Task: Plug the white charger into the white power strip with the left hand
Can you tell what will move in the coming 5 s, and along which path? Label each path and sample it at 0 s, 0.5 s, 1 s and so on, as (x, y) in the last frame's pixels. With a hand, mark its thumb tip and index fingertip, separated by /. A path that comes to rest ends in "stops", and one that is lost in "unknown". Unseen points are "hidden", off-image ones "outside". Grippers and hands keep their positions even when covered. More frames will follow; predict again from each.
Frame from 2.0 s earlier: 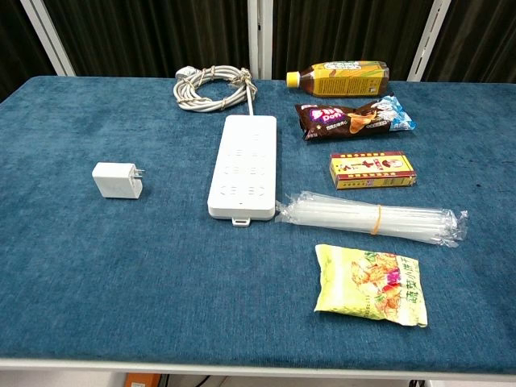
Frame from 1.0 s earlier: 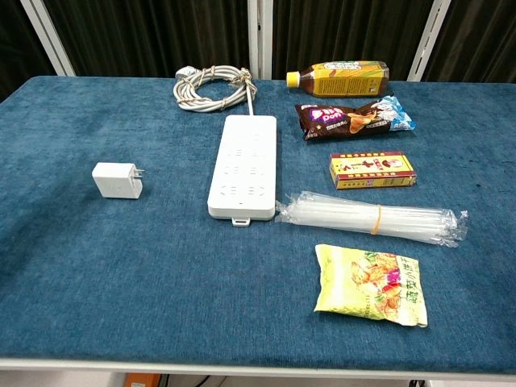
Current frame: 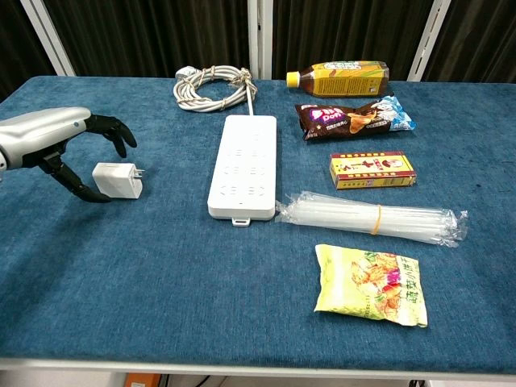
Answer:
white charger: (118, 180) (118, 180) (119, 179) (98, 157) (90, 148) (99, 152) (103, 156) stops
left robot hand: (109, 200)/(124, 156) (118, 196)/(122, 164) (123, 193)/(120, 165) (100, 171)/(99, 144) (86, 162)/(92, 134) (92, 164)/(102, 137) (97, 165)/(105, 137) (94, 165)/(96, 128) (99, 167)/(95, 138) (100, 168)/(96, 142) (99, 166)/(95, 143)

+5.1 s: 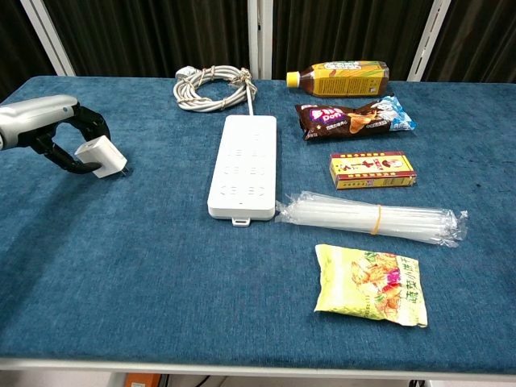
white charger: (101, 156) (110, 152) (163, 106) (219, 102) (227, 126) (228, 132) (225, 132) (225, 134) (227, 135) stops
left robot hand: (99, 166)/(95, 143) (110, 161)/(98, 142) (161, 115)/(146, 92) (217, 110)/(206, 86) (227, 135)/(226, 109) (228, 141)/(226, 114) (224, 141)/(223, 115) (223, 143)/(223, 117) (225, 145)/(227, 119) (227, 147)/(229, 119) (227, 150)/(230, 121)

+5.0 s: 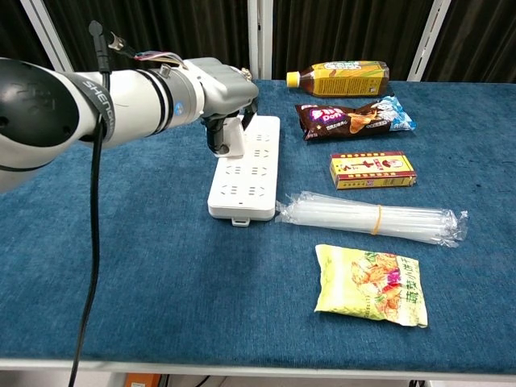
left robot hand: (227, 150)/(230, 121) (227, 146)/(237, 113) (235, 116)/(246, 82) (282, 42)/(272, 32) (288, 49)/(272, 50) (293, 65)/(275, 65) (290, 74)/(273, 72) (293, 82)/(275, 79) (298, 85)/(289, 82) (298, 89)/(286, 85) (250, 41)/(241, 32)

